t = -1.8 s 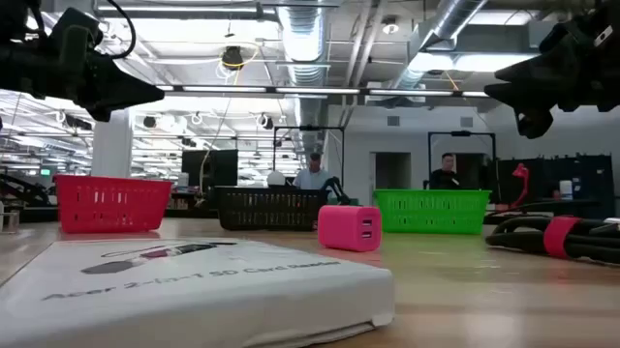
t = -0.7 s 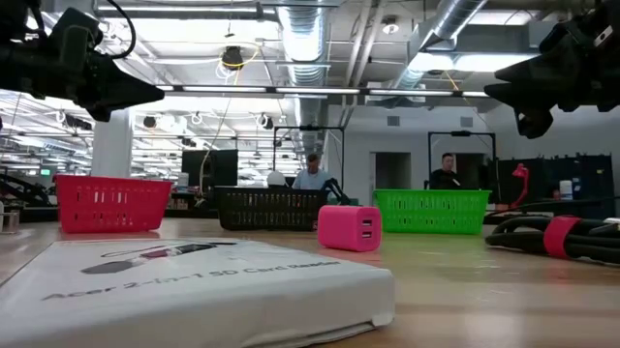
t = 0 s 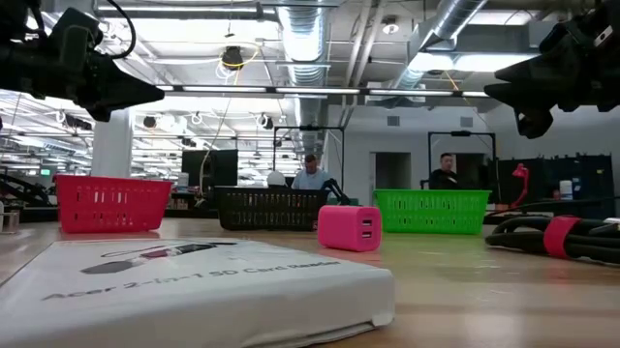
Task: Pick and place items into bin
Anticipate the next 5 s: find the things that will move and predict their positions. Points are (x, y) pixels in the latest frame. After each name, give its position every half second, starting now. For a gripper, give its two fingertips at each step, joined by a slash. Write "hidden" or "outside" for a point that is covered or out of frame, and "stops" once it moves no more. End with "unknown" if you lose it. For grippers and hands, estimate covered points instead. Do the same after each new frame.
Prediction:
robot's left gripper: (164, 97)/(164, 97) (164, 93)/(164, 93) (164, 53)/(164, 53) (162, 47)/(162, 47) (157, 36)/(157, 36) (153, 22)/(153, 22) (145, 17)/(145, 17) (143, 14)/(143, 14) (142, 6)/(142, 6) stops
robot's right gripper: (494, 78)/(485, 91) (494, 79)/(485, 91) (496, 41)/(487, 55) (522, 50)/(514, 67) outside outside outside outside outside outside (465, 163)/(466, 164)

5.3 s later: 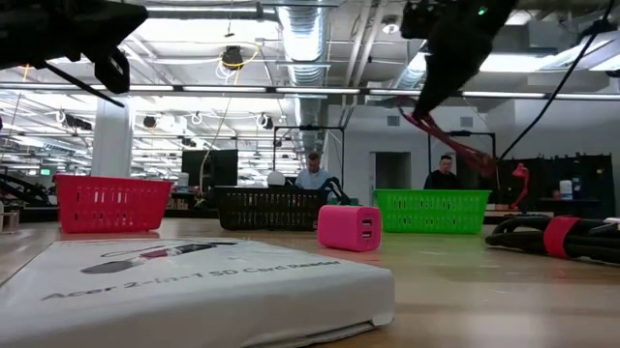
red cable: (449, 140) (424, 184) hidden hidden hidden hidden hidden hidden hidden hidden hidden
black cable bundle with red strap: (562, 239) (562, 239) (562, 239) (562, 239) (561, 239) (561, 240) (560, 240) (558, 243) (529, 235) (467, 199) (441, 133)
green plastic basket: (431, 211) (437, 211) (446, 211) stops
robot's left gripper: (148, 12)/(148, 12) (150, 20)/(150, 20) (150, 20)/(150, 20) (150, 20)/(150, 20) (147, 17)/(147, 17) (137, 3)/(137, 3) (137, 6)/(137, 6) (138, 8)/(138, 8) (139, 17)/(139, 17) (142, 20)/(142, 20) (142, 21)/(142, 21)
robot's right gripper: (415, 118)/(415, 118) (399, 171)/(399, 170) (405, 198)/(404, 195) (420, 153)/(421, 150) (471, 113)/(476, 117) (556, 176)/(572, 176) (558, 201)/(573, 202) (573, 259)/(585, 253) (535, 252)/(537, 251) (444, 187)/(446, 186) (429, 118)/(430, 117)

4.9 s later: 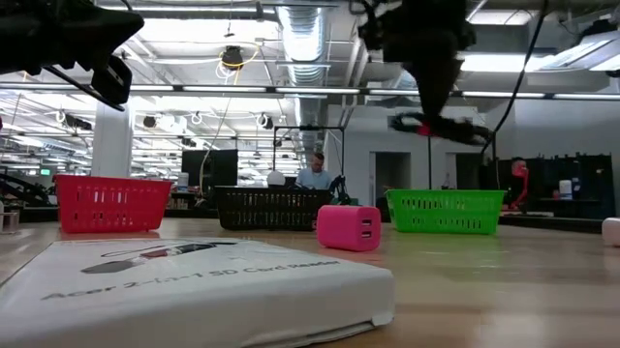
black cable bundle with red strap: (441, 129) (444, 152) (442, 173) (441, 194) (440, 198) stops
robot's left gripper: (142, 21)/(142, 21) (142, 26)/(142, 26) (142, 32)/(142, 32) (148, 38)/(144, 31) (155, 20)/(150, 12) outside (212, 25)/(203, 11) outside outside (173, 16)/outside (40, 92)/outside
robot's right gripper: (431, 121)/(432, 120) (437, 147)/(438, 146) (439, 187)/(439, 184) (442, 191)/(442, 184) (435, 147)/(436, 138) (395, 36)/(401, 30) outside outside outside/(511, 3) (567, 118)/(587, 125) (554, 137)/(572, 141)

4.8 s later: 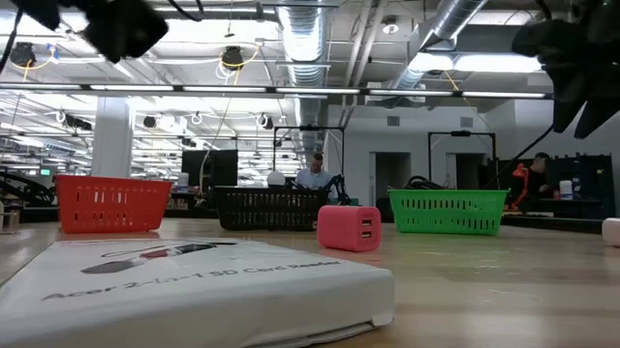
white wall charger: (2, 218) (2, 218) (47, 194) (92, 169) (223, 132) (261, 161) hidden hidden hidden hidden hidden
robot's left gripper: (113, 61)/(56, 28) outside outside (53, 212)/(17, 221) (244, 138)/(237, 147) (248, 193)/(240, 198) (253, 216)/(240, 225) (258, 177)/(241, 185) (280, 49)/(272, 52) outside (259, 18)/outside
robot's right gripper: (560, 131)/(579, 136) (549, 147)/(566, 149) (544, 150)/(560, 153) (541, 149)/(556, 152) (535, 147)/(550, 151) (523, 142)/(537, 146) (514, 139)/(528, 144) (503, 135)/(517, 140) (406, 68)/(412, 76) (391, 25)/(399, 33) (390, 25)/(399, 33)

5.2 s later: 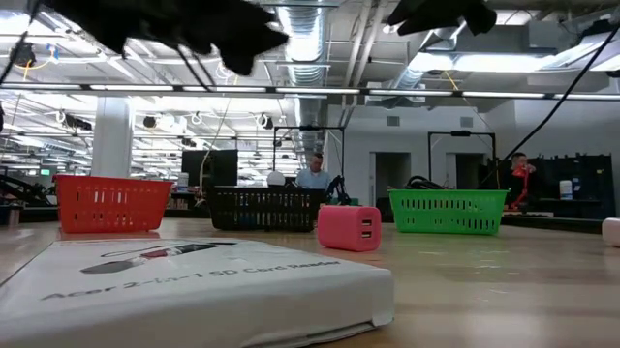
hot pink USB charger: (349, 228) (349, 228) (349, 228) (346, 228) (336, 210) (299, 140) (298, 165) (296, 190) (295, 201) (297, 215) (297, 215)
robot's left gripper: (291, 39)/(277, 20) (347, 163)/(317, 161) (375, 203)/(348, 208) (358, 226)/(330, 231) (351, 238)/(332, 242) (292, 129)/(278, 134) (296, 159)/(286, 159) (291, 213)/(280, 214) (297, 212)/(284, 215) (295, 185)/(282, 188) (317, 86)/(306, 85)
robot's right gripper: (391, 23)/(399, 32) (390, 23)/(398, 31) (392, 26)/(400, 34) (393, 27)/(401, 35) (394, 29)/(402, 37) (408, 50)/(416, 56) (412, 55)/(420, 61) (412, 55)/(420, 60) (435, 78)/(441, 84) (520, 117)/(528, 127) (603, 169)/(603, 172)

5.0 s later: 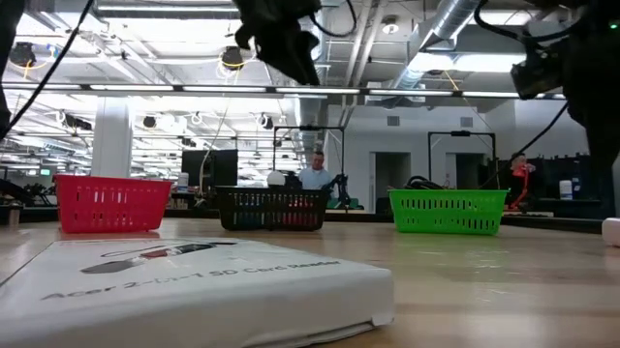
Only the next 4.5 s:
pale pink wall charger: (615, 232) (615, 232) (615, 232) (615, 232) (580, 225) (569, 223) (569, 223) (549, 222) stops
robot's left gripper: (317, 86)/(306, 85) (310, 78)/(300, 75) (309, 78)/(300, 75) (309, 78)/(300, 75) (308, 79)/(299, 76) (308, 80)/(298, 76) (306, 81)/(296, 77) stops
robot's right gripper: (603, 169)/(603, 172) outside/(617, 181) outside outside outside outside/(614, 210) (595, 204)/(550, 190) (595, 209)/(540, 194) (567, 197)/(511, 186) (575, 209)/(518, 198)

